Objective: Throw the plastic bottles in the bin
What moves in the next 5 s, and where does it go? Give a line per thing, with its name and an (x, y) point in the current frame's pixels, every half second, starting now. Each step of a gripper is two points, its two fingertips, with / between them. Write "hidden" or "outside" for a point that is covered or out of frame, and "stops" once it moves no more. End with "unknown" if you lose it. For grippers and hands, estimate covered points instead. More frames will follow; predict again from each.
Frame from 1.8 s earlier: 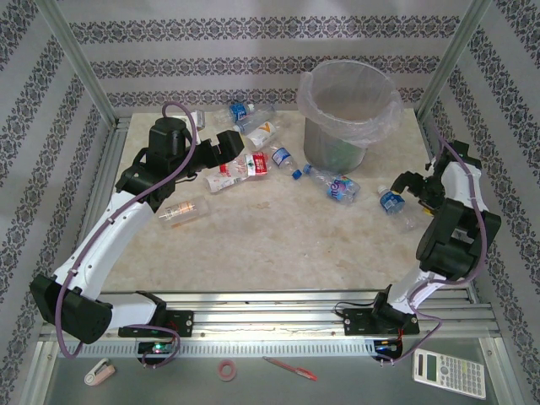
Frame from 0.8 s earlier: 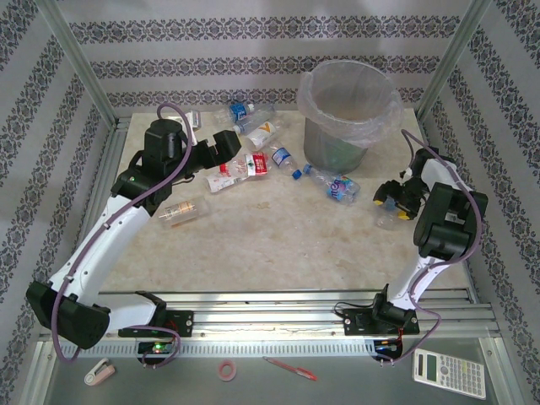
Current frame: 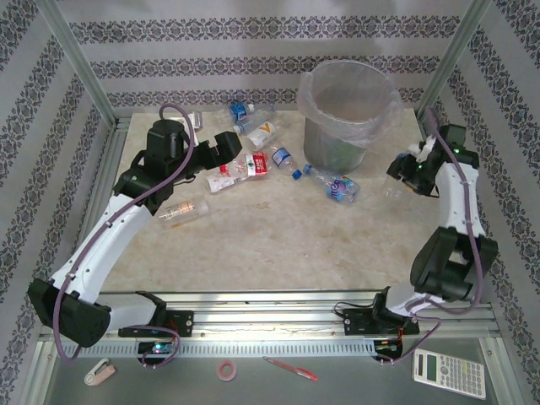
blue-label bottle with white cap: (398, 175) (436, 119) (474, 63) (495, 48) (484, 37) (446, 46) (356, 109) (339, 111) stops
robot's left gripper: (213, 150)/(238, 141) (219, 153)/(244, 144) (220, 151)/(245, 142) (220, 151)/(244, 142) (220, 151)/(244, 142) (217, 150)/(242, 141) (215, 149)/(241, 141) (227, 142)/(252, 134) (231, 137)/(255, 131) (236, 134)/(260, 130) (240, 123)/(265, 120)
robot's right gripper: (391, 175)/(404, 184) (418, 118)/(431, 126) (450, 77)/(465, 81) (479, 55)/(495, 58) (477, 50)/(491, 53) (418, 37)/(430, 40) (350, 84)/(375, 91) (360, 82)/(391, 87) (364, 132)/(391, 142) (355, 162)/(378, 174) (344, 172)/(366, 182)

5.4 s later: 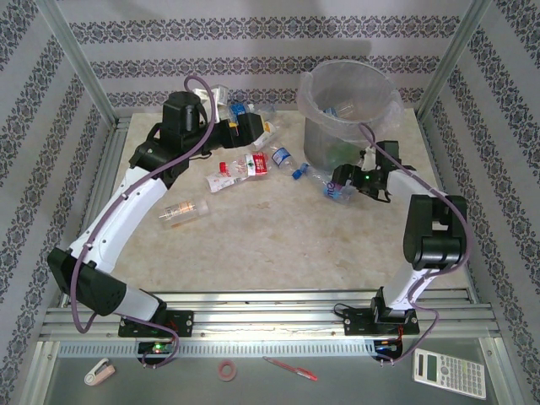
colorful-label bottle with blue cap: (331, 185) (325, 183) (319, 182) (314, 180) (311, 179) (309, 180) (309, 178) (308, 156) (308, 134) (335, 97) (368, 58)
robot's right gripper: (335, 179)/(356, 187) (327, 182)/(349, 189) (320, 186)/(343, 190) (317, 189)/(339, 192) (318, 190)/(332, 191) (319, 193)/(328, 194) (319, 196)/(328, 196) (314, 189)/(322, 189) (315, 162)/(323, 161) (338, 115)/(348, 114) (373, 81)/(383, 80)

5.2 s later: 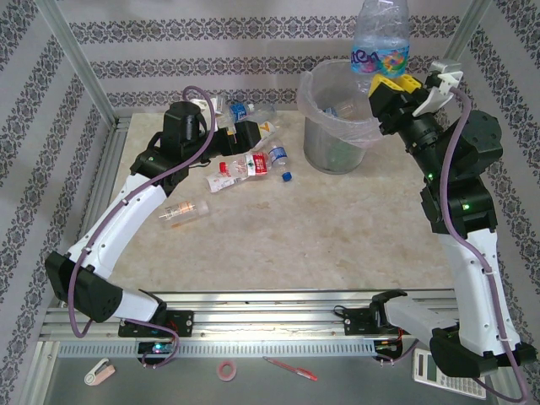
colorful-label bottle with blue cap: (381, 42) (369, 46) (357, 50) (345, 53) (345, 102) hidden hidden (345, 112) stops
robot's left gripper: (234, 135)/(259, 131) (233, 136)/(258, 131) (234, 136)/(259, 131) (233, 136)/(259, 132) (233, 135)/(258, 130) (229, 142)/(256, 137) (224, 140)/(251, 135) (217, 141)/(244, 136) (207, 147)/(236, 145) (201, 149)/(231, 148) (201, 151)/(230, 149)
robot's right gripper: (378, 78)/(389, 76) (380, 72)/(391, 71) (394, 55)/(405, 54) (359, 67)/(387, 75) (384, 58)/(420, 64) (356, 79)/(386, 84) (294, 145)/(320, 148) (277, 170)/(300, 171) (272, 173)/(291, 172) (274, 174)/(292, 172) (280, 179)/(291, 176)

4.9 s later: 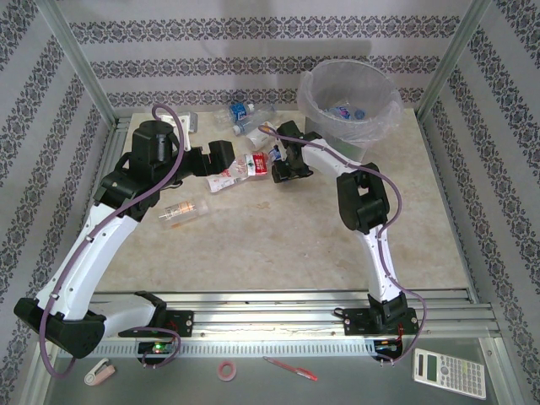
small blue-label bottle with blue cap: (278, 158) (279, 156) (281, 155) (283, 149) (286, 128) (318, 98) (358, 67) (397, 35) (393, 23) (374, 67) hidden
robot's left gripper: (201, 150)/(231, 149) (200, 151)/(230, 150) (201, 151)/(231, 149) (208, 147)/(237, 146) (213, 145)/(241, 144) (215, 144)/(243, 142) (221, 143)/(248, 141) (222, 140)/(249, 137) (220, 139)/(247, 135) (211, 146)/(240, 141) (209, 155)/(238, 148)
robot's right gripper: (279, 179)/(291, 176) (286, 182)/(292, 181) (292, 184)/(298, 183) (288, 175)/(294, 174) (288, 158)/(294, 157) (295, 143)/(301, 141) (323, 107)/(330, 105) (371, 77)/(381, 75) (377, 63)/(385, 62) (347, 90)/(374, 95) (355, 77)/(387, 81)

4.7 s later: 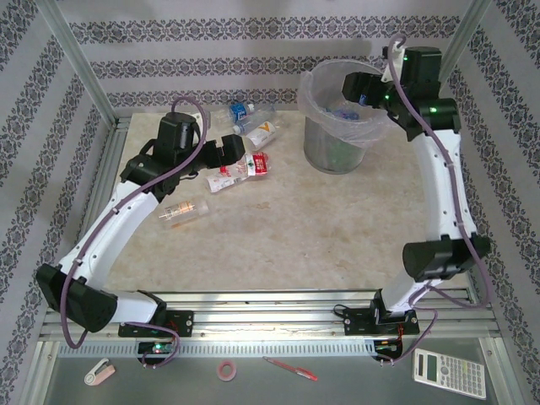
small blue-label bottle with blue cap: (365, 99) hidden hidden hidden (355, 111) stops
red-label bottle with red cap: (246, 165) (246, 165) (246, 165) (246, 165) (246, 165) (246, 179) (246, 196) (246, 213) (244, 220) (241, 224) (241, 220)
white-label bottle with red cap: (235, 174) (235, 174) (235, 174) (235, 174) (235, 174) (233, 178) (232, 183) (230, 188) stops
robot's left gripper: (210, 151)/(239, 146) (208, 156)/(237, 149) (207, 168)/(234, 159) (212, 162)/(238, 156) (220, 150)/(241, 145) (222, 164)/(238, 161) (220, 181)/(235, 177) (217, 172)/(238, 166) (207, 148)/(232, 141) (203, 214)/(224, 209) (215, 235)/(229, 231)
robot's right gripper: (349, 83)/(378, 88) (350, 83)/(382, 86) (343, 95)/(372, 98) (292, 139)/(316, 146) (266, 161)/(284, 177) (257, 166)/(270, 182) (253, 164)/(263, 178) (257, 185)/(273, 197) (253, 203)/(272, 213) (252, 213)/(272, 223) (254, 222)/(269, 231)

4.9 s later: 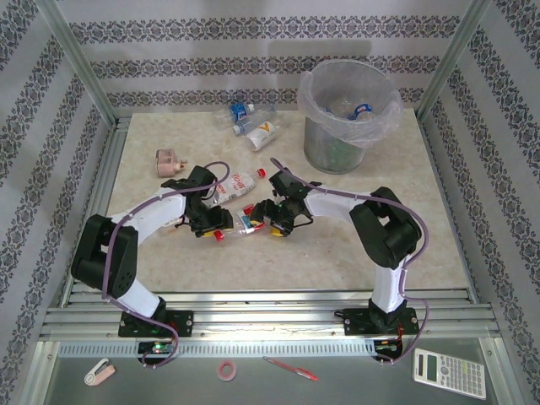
red-label bottle with red cap: (241, 222) (238, 213) (240, 211) (242, 209) (249, 199) (305, 173) (357, 169) (347, 128) (291, 145) (276, 198) (289, 226)
robot's left gripper: (214, 233)/(229, 229) (224, 239)/(233, 237) (229, 237)/(237, 235) (231, 234)/(238, 233) (228, 203)/(250, 197) (207, 133)/(228, 126) (206, 135)/(229, 126) (208, 144)/(230, 134) (221, 162)/(244, 151) (241, 183)/(266, 174) (242, 212)/(267, 205)
robot's right gripper: (253, 222)/(270, 232) (249, 212)/(264, 220) (238, 209)/(258, 219) (238, 207)/(251, 215) (246, 199)/(256, 204) (281, 143)/(290, 147) (372, 200)/(380, 209) (376, 67)/(387, 87) (371, 97)/(384, 119) (343, 149)/(359, 168) (287, 214)/(309, 223)

